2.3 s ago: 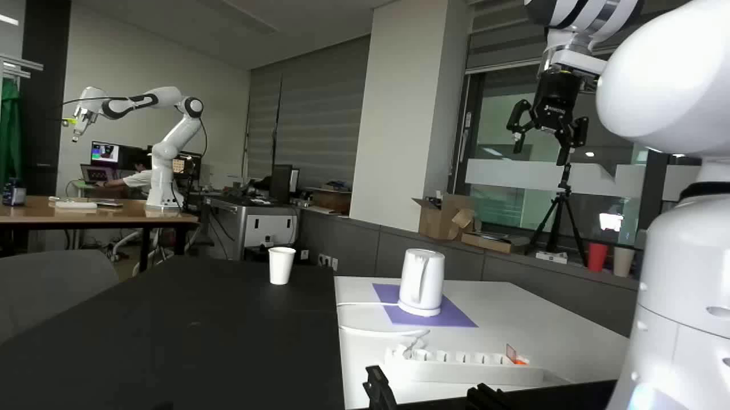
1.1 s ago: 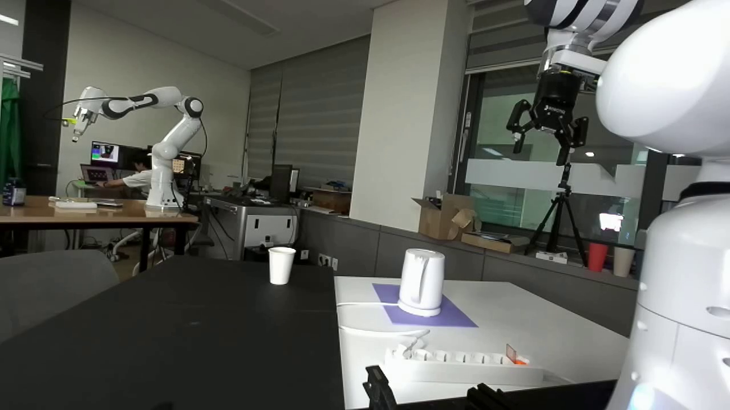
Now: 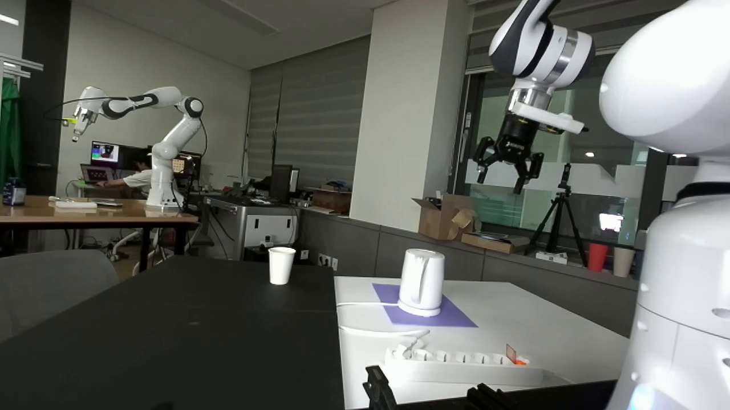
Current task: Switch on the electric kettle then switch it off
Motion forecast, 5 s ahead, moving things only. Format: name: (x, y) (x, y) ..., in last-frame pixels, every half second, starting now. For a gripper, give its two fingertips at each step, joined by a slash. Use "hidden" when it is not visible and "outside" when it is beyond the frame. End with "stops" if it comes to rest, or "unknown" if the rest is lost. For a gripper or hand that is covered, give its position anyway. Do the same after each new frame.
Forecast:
gripper: (516, 192)/(482, 183) (458, 224)/(442, 221) (429, 238)/(428, 238) (429, 245)/(429, 245) (429, 246)/(429, 246) (428, 248)/(428, 248) (425, 253)/(425, 253) (421, 256)/(421, 256) (420, 256)/(420, 256) (419, 256)/(419, 256) (418, 247)/(418, 247)

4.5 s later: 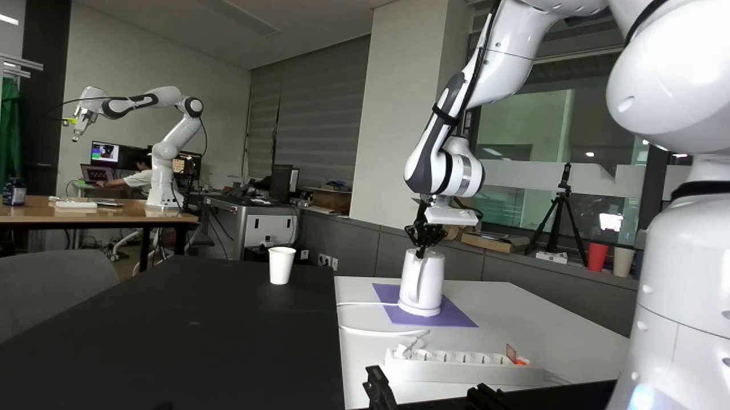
gripper: (419, 256)/(419, 256) (418, 245)/(418, 245) (422, 229)/(422, 229) (444, 228)/(444, 228) (447, 229)/(447, 228) (444, 231)/(443, 231) (434, 242)/(434, 242) (430, 254)/(430, 254) (424, 258)/(424, 258) (420, 260)/(419, 260) (416, 261)/(416, 261)

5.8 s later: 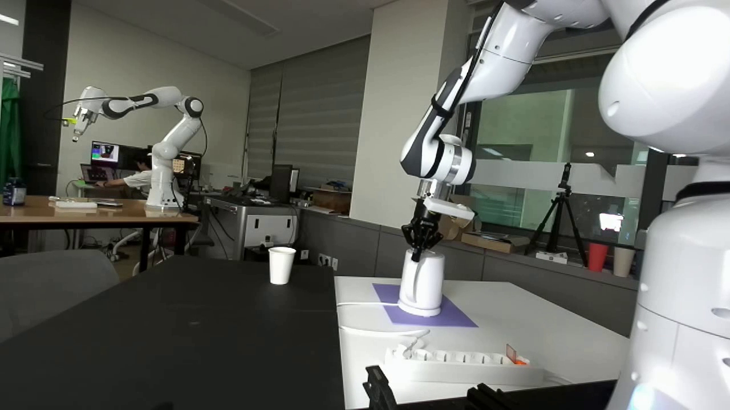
gripper: (415, 261)/(415, 261) (411, 260)/(410, 260) (408, 259)/(408, 259) (408, 259)/(408, 259) (407, 261)/(407, 261) (407, 260)/(407, 261) (411, 258)/(411, 258) (417, 248)/(417, 248) (417, 236)/(416, 236) (418, 230)/(418, 230) (418, 227)/(418, 227)

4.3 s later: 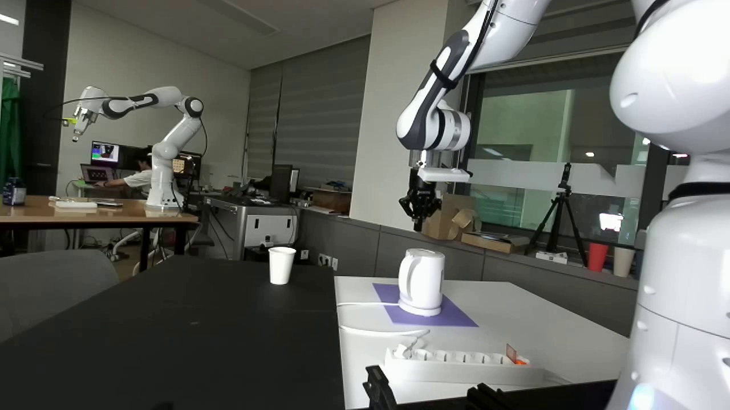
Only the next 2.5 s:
gripper: (418, 230)/(417, 230) (418, 230)/(418, 230) (421, 218)/(421, 218) (428, 213)/(421, 213) (437, 209)/(418, 211) (440, 208)/(415, 210)

